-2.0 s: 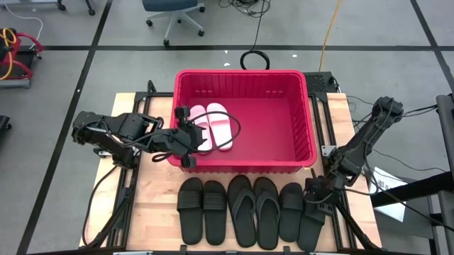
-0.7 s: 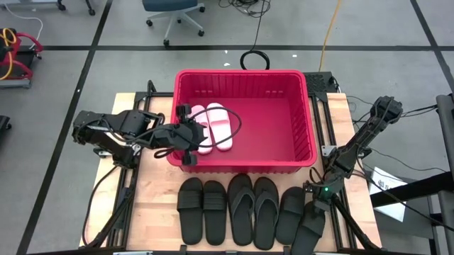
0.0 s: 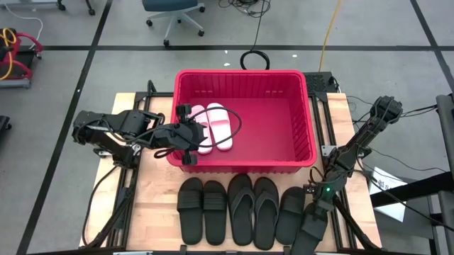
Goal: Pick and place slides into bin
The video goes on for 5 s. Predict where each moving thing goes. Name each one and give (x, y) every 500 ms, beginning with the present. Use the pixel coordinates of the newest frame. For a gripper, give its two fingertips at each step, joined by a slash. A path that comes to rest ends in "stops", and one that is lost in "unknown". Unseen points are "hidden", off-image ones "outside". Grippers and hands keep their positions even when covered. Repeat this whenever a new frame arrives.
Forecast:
black slide sandal: (310, 232) (315, 240) (321, 237) (310, 211) (289, 142) (272, 109) (255, 101) (260, 106) (270, 112) (271, 118) (266, 123)
robot's right gripper: (314, 222)/(314, 222) (320, 232)/(320, 232) (330, 232)/(330, 232) (326, 199)/(326, 199) (307, 139)/(307, 139) (293, 108)/(293, 108) (265, 103)/(265, 103) (270, 100)/(270, 100) (282, 107)/(282, 107) (276, 112)/(276, 112) (270, 118)/(270, 118)

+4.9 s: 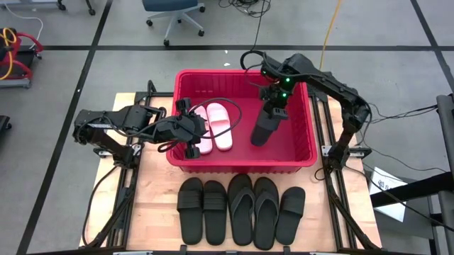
black slide sandal: (266, 123) (265, 124) (266, 127) (271, 127) (273, 126) (272, 132) (270, 132) (268, 132) (267, 131) stops
robot's right gripper: (270, 117)/(270, 117) (268, 120)/(268, 120) (275, 118)/(275, 118) (277, 119)/(277, 119) (276, 122)/(276, 122) (280, 127)/(280, 127) (274, 124)/(273, 123) (272, 121)/(272, 117) (270, 120)/(269, 115) (271, 118)/(271, 113) (274, 115)/(274, 115)

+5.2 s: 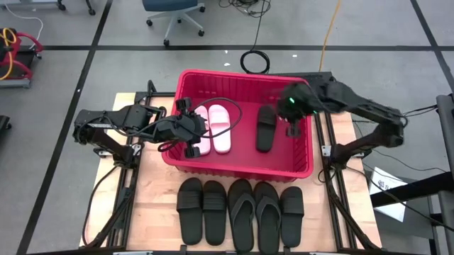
robot's right gripper: (281, 117)/(281, 116) (296, 168)/(296, 168) (306, 212)/(306, 212) (304, 219)/(304, 219) (302, 219)/(302, 212) (299, 215)/(300, 209) (297, 214)/(298, 209) (293, 222)/(294, 217) (291, 228)/(292, 223) (290, 237)/(290, 229) (300, 242)/(300, 237)

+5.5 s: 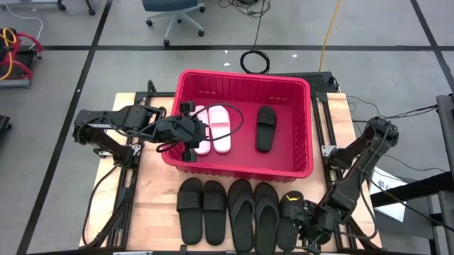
robot's right gripper: (300, 240)/(300, 236) (305, 232)/(306, 228) (302, 217)/(303, 213) (304, 203)/(305, 199) (302, 205)/(303, 201) (300, 208)/(300, 205) (301, 206)/(302, 203) (300, 208)/(300, 206) (300, 205)/(300, 204) (302, 207)/(302, 206) (302, 208)/(303, 206)

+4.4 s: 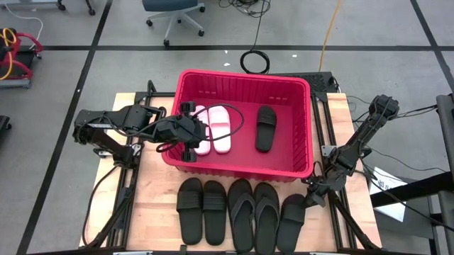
black slide sandal: (291, 223) (291, 224) (291, 224) (291, 224) (290, 226) (291, 229) (294, 229) (301, 227) (306, 222) (309, 222) (306, 207)
robot's right gripper: (302, 207)/(302, 206) (303, 208)/(303, 207) (302, 209)/(302, 207) (300, 209)/(300, 208) (300, 209)/(300, 209) (301, 214)/(301, 214) (305, 216)/(305, 216) (310, 214)/(310, 214) (314, 211)/(314, 211) (317, 213)/(317, 213) (319, 199)/(319, 199)

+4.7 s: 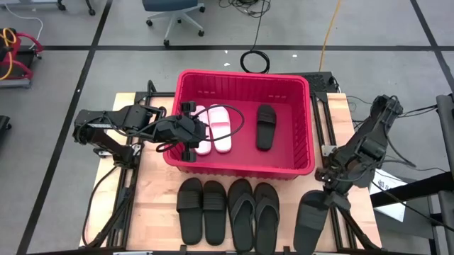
black slide sandal: (311, 222) (304, 197) (296, 171) (290, 149) (290, 146) (291, 142) (289, 141) (287, 141) (285, 139) (268, 110) (243, 99)
robot's left gripper: (208, 126)/(208, 135) (208, 126)/(208, 135) (227, 125)/(226, 134) (255, 126)/(254, 134) (272, 134)/(271, 141) (282, 138)/(283, 144) (283, 128)/(283, 135) (284, 134)/(284, 136) (282, 131)/(282, 131) (264, 100)/(264, 100) (236, 83)/(236, 83)
robot's right gripper: (320, 211)/(320, 211) (318, 187)/(318, 187) (313, 163)/(313, 163) (312, 148)/(312, 148) (310, 142)/(310, 142) (310, 142)/(310, 142) (308, 143)/(308, 143) (305, 144)/(305, 144) (305, 145)/(305, 143) (307, 147)/(306, 139) (307, 147)/(306, 139)

